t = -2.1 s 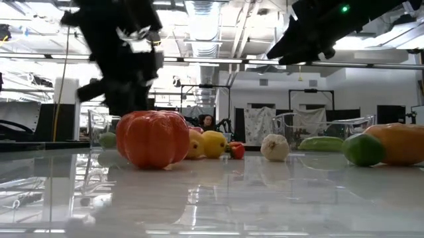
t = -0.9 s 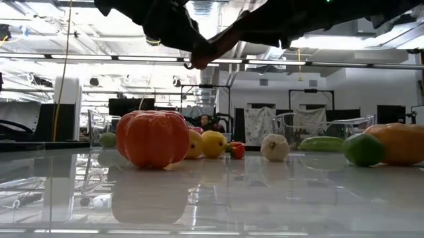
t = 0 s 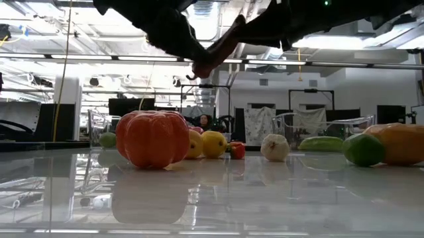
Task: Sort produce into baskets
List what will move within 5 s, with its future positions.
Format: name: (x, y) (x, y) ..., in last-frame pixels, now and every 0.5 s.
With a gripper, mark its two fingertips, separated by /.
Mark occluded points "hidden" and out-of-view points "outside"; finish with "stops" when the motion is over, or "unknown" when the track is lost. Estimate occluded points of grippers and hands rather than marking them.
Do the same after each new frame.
long red chili pepper: (217, 52) (272, 61) (288, 73) (309, 143) stops
orange-brown potato: (397, 144) (397, 144) (397, 144) (397, 144) (397, 144) (397, 144) (397, 144) (397, 144) (398, 144) (388, 137) (344, 112)
robot's left gripper: (213, 62)/(212, 66) (209, 46)/(210, 52) (176, 8)/(180, 7) outside (156, 12)/(157, 4) outside outside outside outside outside outside
robot's right gripper: (235, 37)/(237, 41) (276, 52)/(282, 50) (287, 68)/(293, 67) (287, 98)/(302, 98) (294, 83)/(302, 88) (393, 75)/(391, 92) outside (388, 111)/(380, 105) (399, 135)/(389, 125) (403, 151)/(394, 140) (323, 113)/(327, 103)

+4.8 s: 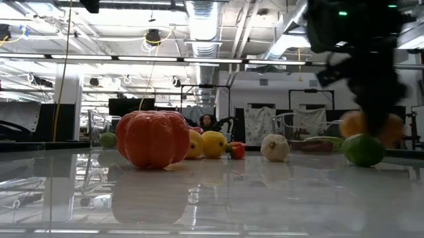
orange-brown potato: (372, 128) (301, 88) (296, 110) (290, 131) (288, 140) stops
white garlic bulb: (275, 147) (275, 147) (275, 147) (275, 147) (275, 147) (275, 147) (273, 146) (267, 139) hidden hidden hidden
robot's left gripper: outside outside outside outside stops
robot's right gripper: (371, 134)/(367, 123) (296, 93)/(304, 83) (295, 102)/(307, 92) (266, 87)/(277, 86) (260, 124)/(273, 125) (270, 144)/(281, 145) (273, 147)/(279, 147) (262, 123)/(266, 123) (285, 79)/(291, 75) (304, 95)/(313, 87) (300, 90)/(309, 87)

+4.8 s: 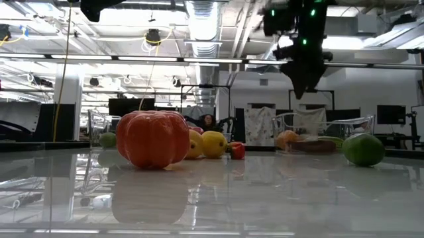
green lime: (364, 150) (371, 150) (379, 150) (379, 148) (321, 101) (265, 75) (213, 58) hidden hidden hidden hidden
robot's left gripper: (125, 1)/outside (125, 2)/outside (125, 4)/outside (125, 4)/outside (125, 4)/outside (125, 4)/outside outside outside outside (115, 3)/outside (112, 5)/outside
robot's right gripper: (298, 98)/(309, 91) (333, 91)/(342, 92) (356, 153)/(366, 148) (371, 155)/(375, 150) (305, 101)/(312, 96) (277, 93)/(285, 91) (204, 51)/(209, 62) (157, 63)/(164, 70) (161, 81)/(172, 88) (176, 103)/(185, 105) (192, 110)/(201, 112)

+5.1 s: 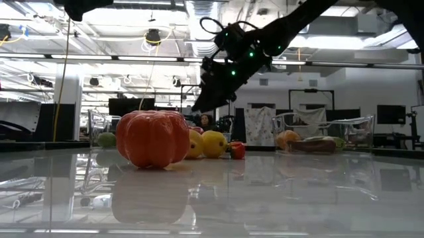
red bell pepper: (193, 139) (193, 139) (197, 139) (217, 136) (247, 138) (249, 107) (272, 85) (301, 91) (308, 121) (308, 130) (307, 130)
robot's right gripper: (191, 109)/(200, 111) (181, 119)/(192, 120) (183, 131)/(193, 129) (201, 139)/(208, 137) (234, 147)/(236, 143) (236, 133)/(239, 130) (253, 79)/(259, 76) (285, 95)/(293, 92) (286, 101)/(296, 96) (253, 81)/(263, 83) (232, 141)/(241, 140)

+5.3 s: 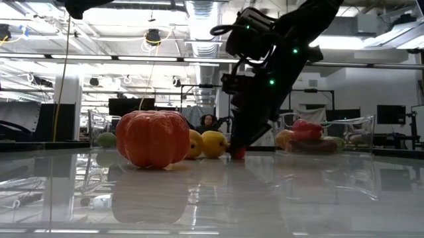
red strawberry: (236, 150) (238, 147) (221, 89) (185, 86) (164, 83) hidden hidden hidden hidden hidden hidden
yellow lemon: (213, 145) (213, 145) (213, 145) (213, 145) (213, 145) (213, 145) (217, 145) (234, 145) (254, 145) (257, 145) (260, 145)
robot's right gripper: (231, 153)/(240, 150) (239, 150)/(242, 149) (216, 92)/(221, 93) (180, 85)/(184, 87) (159, 89)/(168, 93) (186, 121)/(194, 121) (198, 107)/(209, 112) (200, 149)/(213, 151) (214, 153)/(221, 152) (219, 109)/(221, 109) (245, 129)/(257, 129)

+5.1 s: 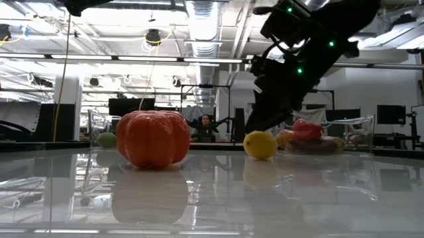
yellow lemon: (260, 145) (275, 145) (297, 146) (332, 146) (344, 147) (344, 147) (333, 144) (276, 120) (193, 82) hidden hidden
robot's right gripper: (245, 132)/(257, 132) (253, 145)/(263, 144) (258, 146)/(265, 144) (258, 143)/(261, 142) (307, 121)/(310, 121) (334, 145)/(341, 137) (335, 154)/(340, 149) (250, 100)/(258, 103) (179, 70)/(188, 74) (161, 89)/(172, 92) (165, 90)/(175, 96)

